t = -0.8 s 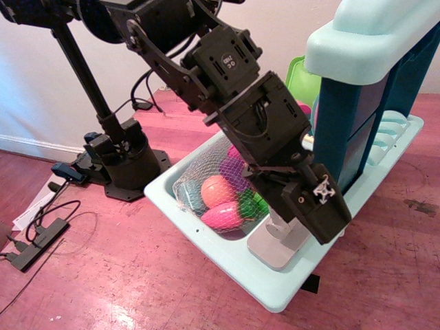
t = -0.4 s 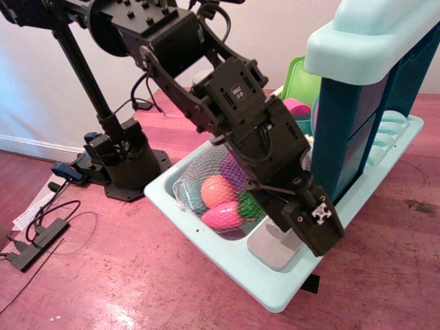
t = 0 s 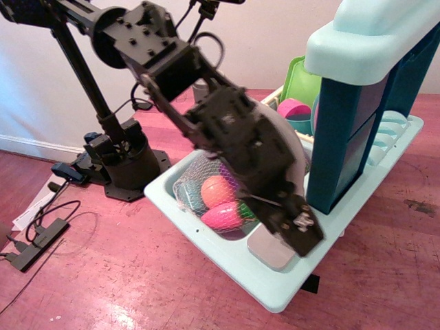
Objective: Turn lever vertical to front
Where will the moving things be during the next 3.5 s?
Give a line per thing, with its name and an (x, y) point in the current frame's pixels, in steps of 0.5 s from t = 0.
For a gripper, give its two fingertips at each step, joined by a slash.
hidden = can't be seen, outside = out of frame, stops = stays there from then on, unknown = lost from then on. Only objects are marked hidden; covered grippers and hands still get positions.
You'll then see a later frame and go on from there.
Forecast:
black robot gripper: (313, 248)/(311, 239) (277, 232)/(277, 224) (241, 216)/(243, 209) (210, 202)/(213, 195) (200, 195)/(203, 189) (189, 188)/(192, 183) stops

